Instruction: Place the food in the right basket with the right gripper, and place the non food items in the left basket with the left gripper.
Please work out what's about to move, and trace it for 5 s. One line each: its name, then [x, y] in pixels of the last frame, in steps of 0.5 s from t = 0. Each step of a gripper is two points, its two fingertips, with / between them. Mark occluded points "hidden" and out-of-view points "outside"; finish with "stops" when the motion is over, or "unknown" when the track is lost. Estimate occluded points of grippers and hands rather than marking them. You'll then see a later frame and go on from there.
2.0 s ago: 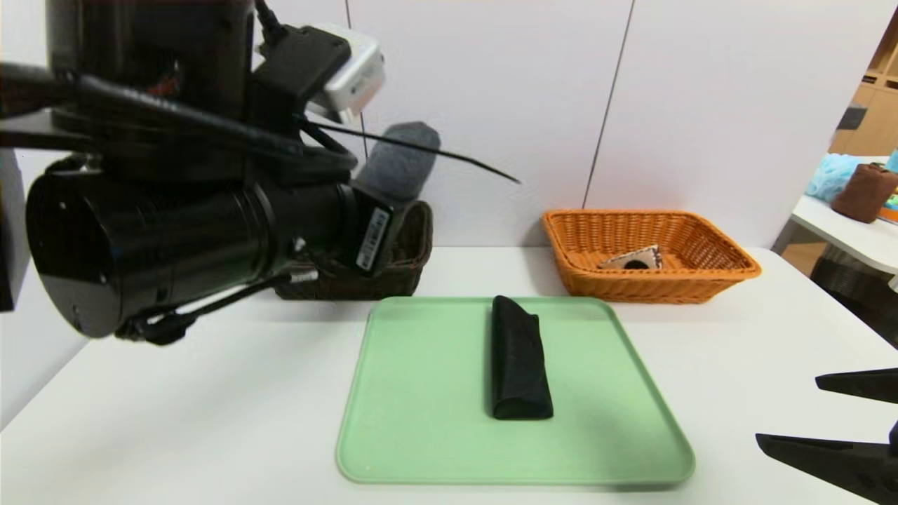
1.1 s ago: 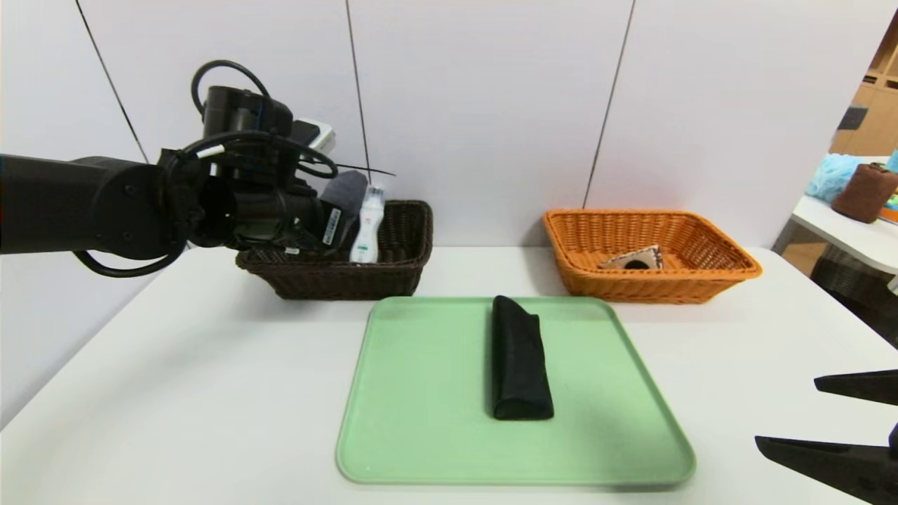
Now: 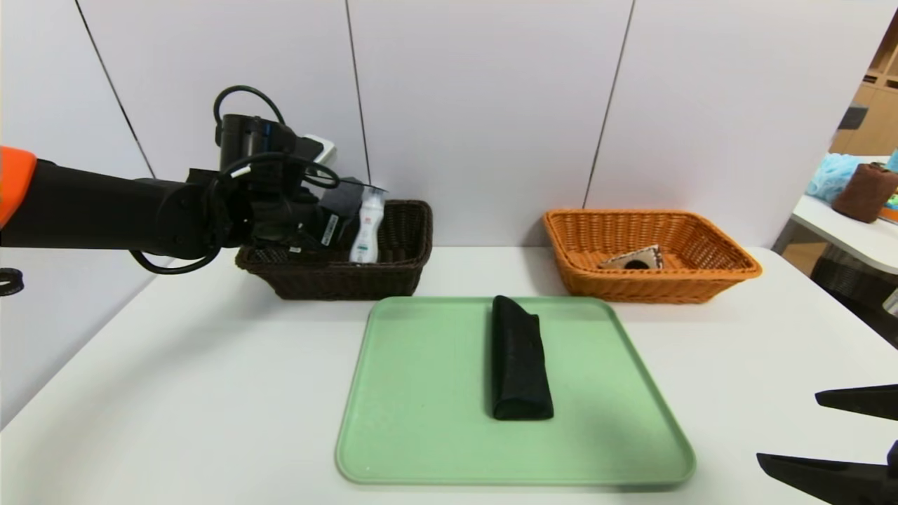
grey rolled cloth: [333, 209] [330, 211] [330, 222] [330, 238] hidden hidden hidden hidden hidden hidden hidden
left gripper: [342, 223]/[326, 210] [341, 225]/[324, 209] [341, 230]/[320, 205] [356, 236]/[326, 204] [399, 241]/[361, 213] [443, 247]/[397, 223] [508, 276]/[451, 257] [567, 322]/[483, 306] [570, 336]/[482, 328] [562, 346]/[485, 339] [553, 354]/[488, 348]

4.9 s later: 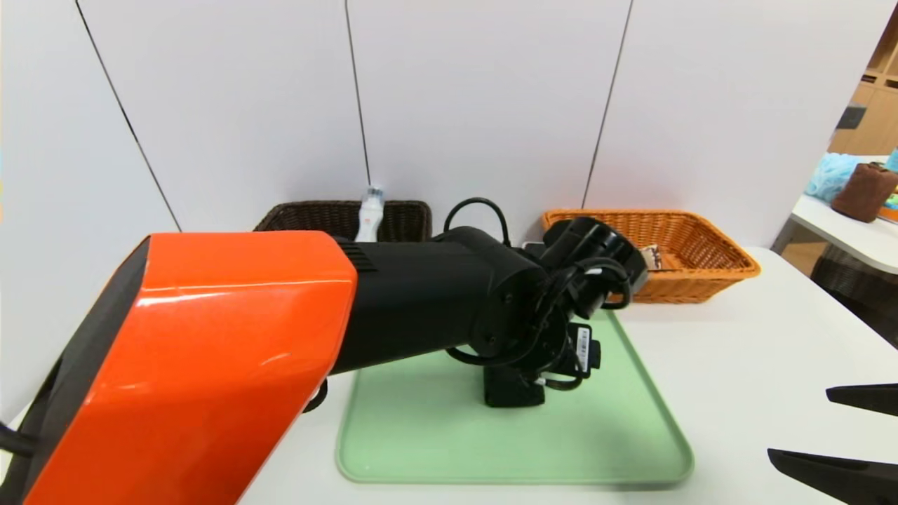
black glasses case: [514, 351] [514, 351] [514, 351] [514, 349] [514, 344] [514, 339] [502, 311] [371, 227] [296, 181] [281, 155] [320, 167]
left gripper: [554, 353]/[488, 348] [547, 355]/[490, 350] [541, 356]/[491, 352] [536, 355]/[493, 351] [535, 350]/[494, 343] [535, 346]/[495, 335] [526, 320]/[484, 300] [382, 250]/[363, 214] [301, 206]/[294, 168] [284, 178]/[281, 143] [321, 185]/[319, 155]

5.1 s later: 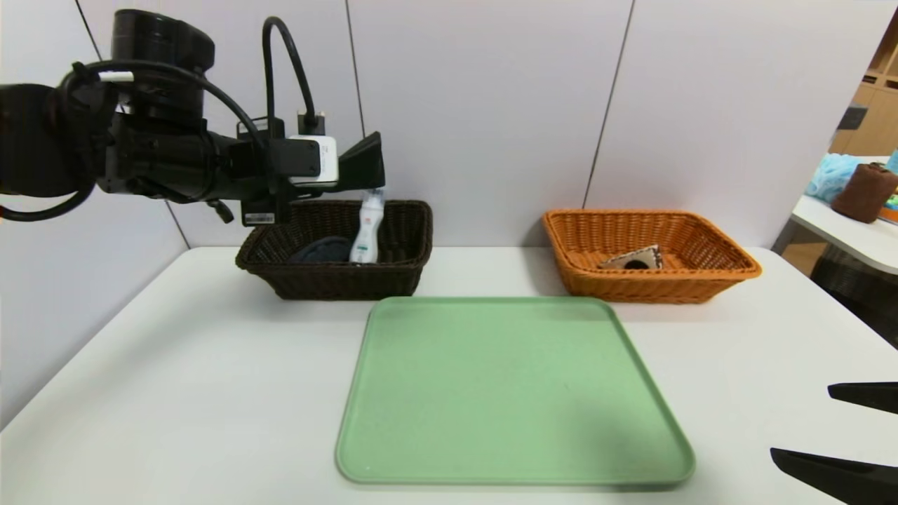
black glasses case: [326, 170] [340, 189] [344, 197] [347, 205] [347, 213] [348, 229] [348, 252] stops
left gripper: [326, 187]/[324, 157] [339, 204]/[337, 177] [344, 211]/[342, 185] [347, 217]/[346, 192] [348, 229]/[347, 196] [348, 236]/[345, 191] [347, 231]/[342, 181] [327, 188]/[297, 142] [309, 173]/[253, 144] [217, 241]/[136, 218] [124, 311]/[41, 283]
right gripper: [770, 453]/[828, 390] [761, 445]/[819, 383] [760, 446]/[817, 385] [759, 448]/[817, 386] [759, 448]/[816, 387] [757, 448]/[815, 388] [755, 449]/[814, 389] [752, 444]/[810, 382] [752, 435]/[812, 376] [764, 410]/[830, 360] [800, 390]/[868, 353]

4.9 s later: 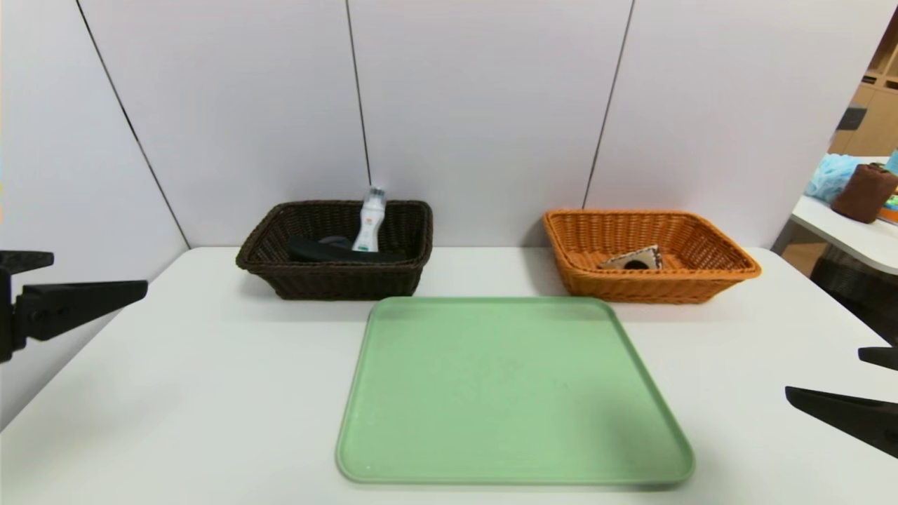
left gripper: [147, 288]/[55, 258] [61, 376]/[3, 350] [18, 485]/[0, 462] outside outside outside outside outside outside outside outside
right gripper: [784, 393]/[857, 353] [843, 384]/[895, 351] [887, 416]/[897, 385] outside outside outside outside outside outside outside outside

